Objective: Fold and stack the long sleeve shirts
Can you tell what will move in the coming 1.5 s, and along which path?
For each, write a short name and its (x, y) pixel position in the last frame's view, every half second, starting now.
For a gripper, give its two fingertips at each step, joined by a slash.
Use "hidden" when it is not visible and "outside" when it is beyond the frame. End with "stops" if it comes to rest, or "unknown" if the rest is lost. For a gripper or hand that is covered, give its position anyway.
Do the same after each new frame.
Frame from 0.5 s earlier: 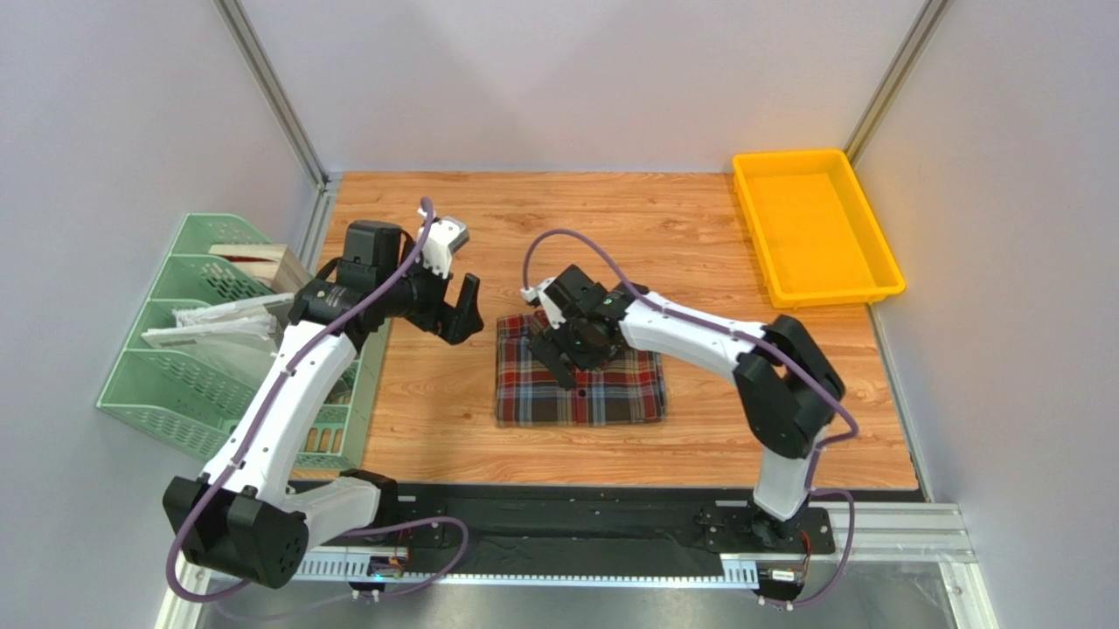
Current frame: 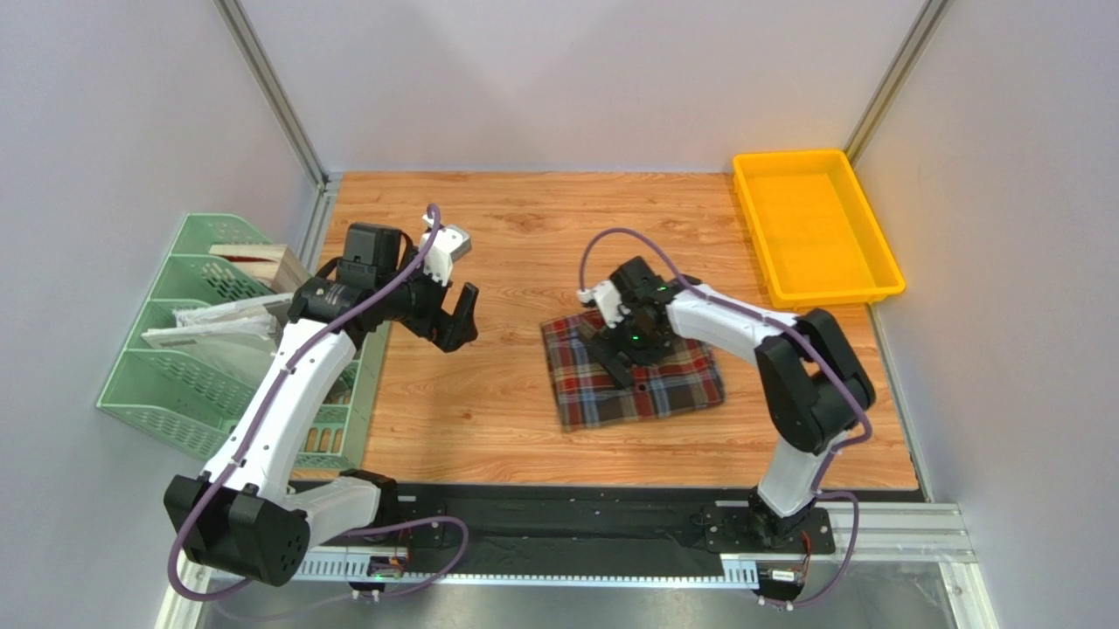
folded plaid shirt: (633, 365) (735, 388) (798, 400) (807, 404)
robot's left gripper: (439, 308)/(475, 333) (442, 287)/(478, 314) stops
robot's right gripper: (619, 386)/(649, 355) (721, 409)/(756, 385) (790, 421)/(825, 398) (812, 401)/(847, 375)

